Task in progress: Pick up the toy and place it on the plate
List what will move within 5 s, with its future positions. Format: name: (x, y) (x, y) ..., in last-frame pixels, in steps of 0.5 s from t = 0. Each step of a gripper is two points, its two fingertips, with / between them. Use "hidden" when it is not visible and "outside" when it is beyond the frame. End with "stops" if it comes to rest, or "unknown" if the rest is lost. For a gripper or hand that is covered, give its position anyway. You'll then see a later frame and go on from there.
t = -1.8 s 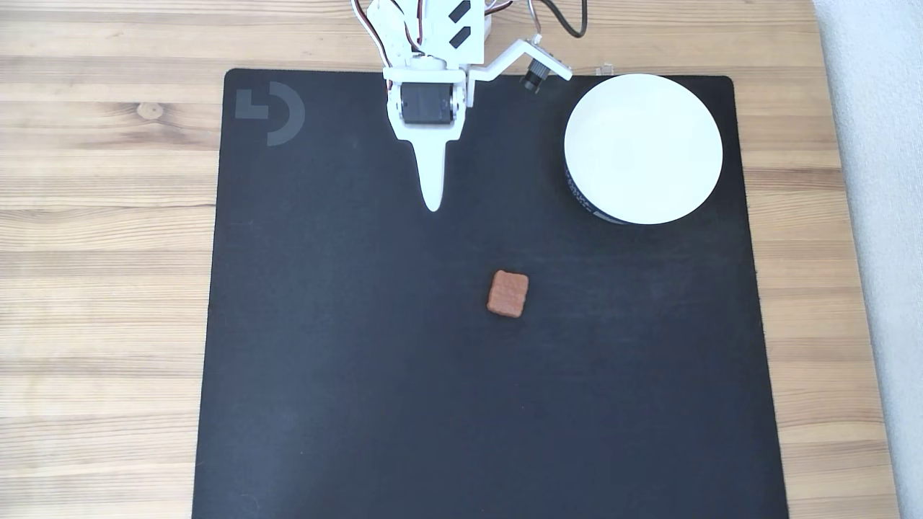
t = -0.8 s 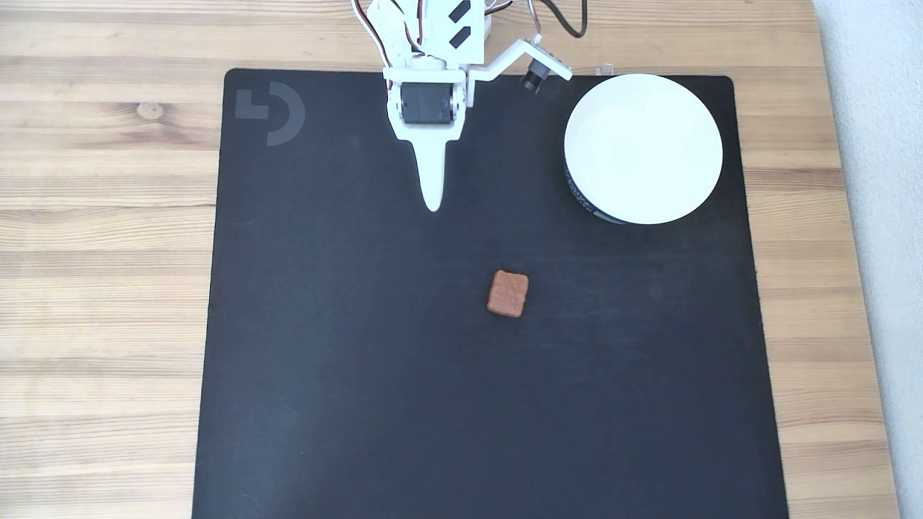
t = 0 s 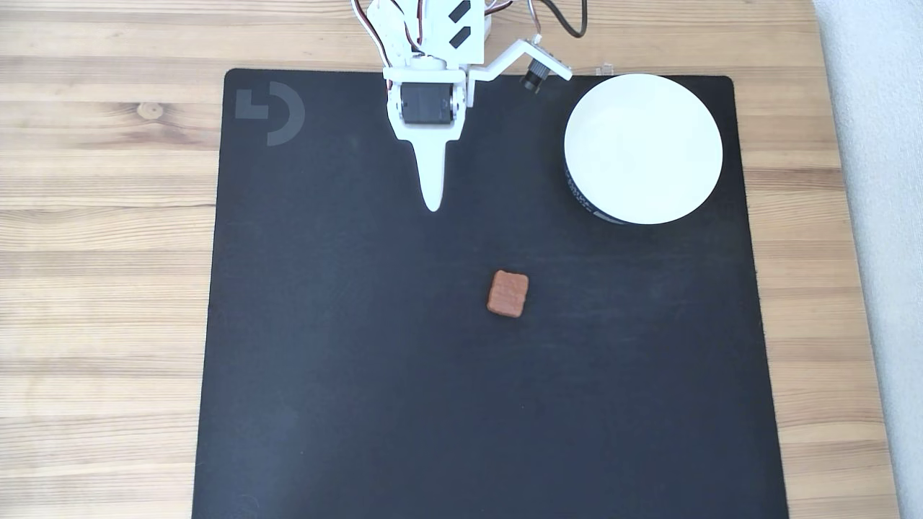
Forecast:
gripper: (435, 210)/(434, 210) (435, 210)/(434, 210) (435, 210)/(434, 210) (435, 209)/(435, 209) (434, 196)/(434, 196) (467, 239)/(467, 240) (524, 306)/(524, 306) (531, 304)/(531, 304) (527, 300)/(527, 300) (511, 280)/(511, 280) (512, 279)/(512, 279)

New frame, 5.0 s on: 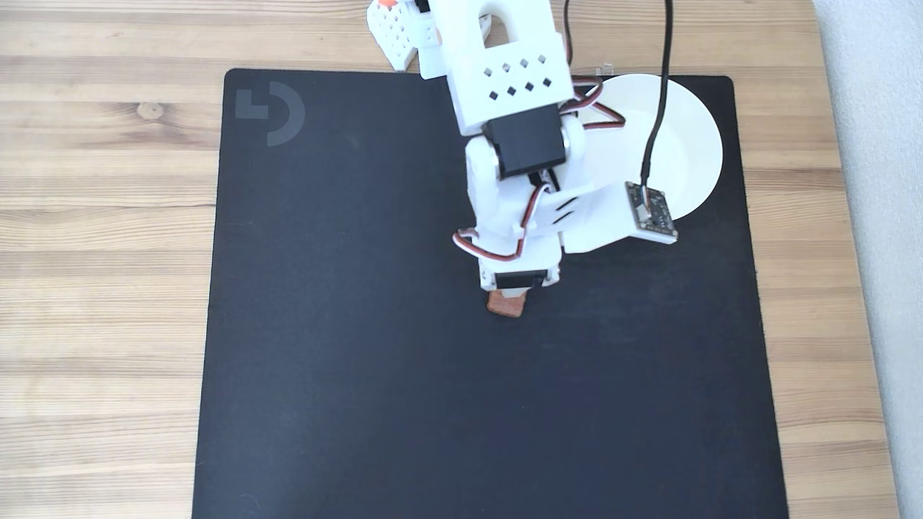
brown square toy: (508, 294) (508, 294) (508, 294) (508, 294) (508, 294) (508, 294) (508, 294) (508, 294) (508, 294) (549, 314) (623, 254)
gripper: (512, 279)/(512, 279) (508, 282)/(508, 310) (509, 282)/(506, 315) (507, 273)/(490, 301) (504, 269)/(487, 296) (506, 270)/(493, 300) (507, 268)/(494, 297) (507, 274)/(494, 303) (506, 274)/(499, 290) (542, 296)/(536, 313) (643, 253)/(644, 272)

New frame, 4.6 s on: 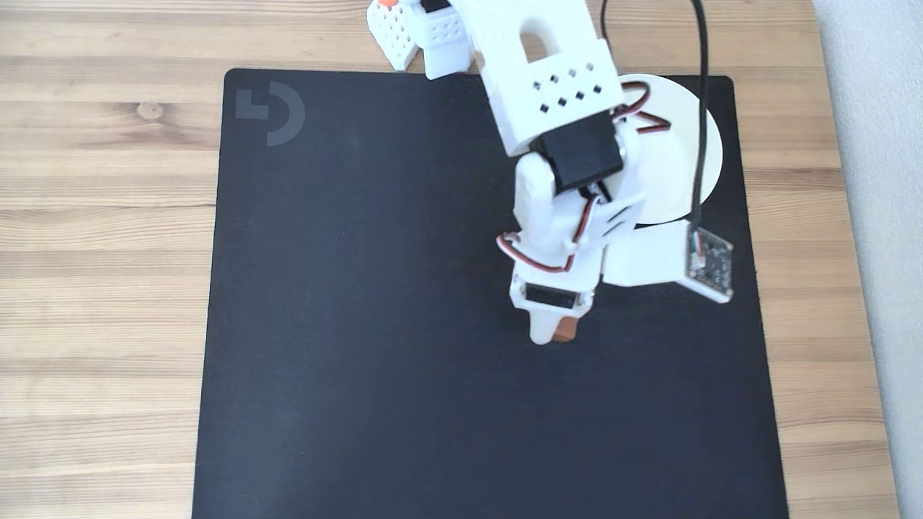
brown square toy: (560, 319) (639, 238) (656, 178) (637, 151) (611, 179) (598, 160) stops
gripper: (559, 298)/(553, 316) (650, 233)/(651, 251) (646, 159)/(643, 174) (631, 143)/(628, 157) (627, 138)/(619, 163) (643, 152)/(640, 160) (558, 198)/(558, 199) (452, 224)/(451, 224) (420, 221)/(420, 221) (423, 210)/(423, 210) (423, 210)/(423, 210)

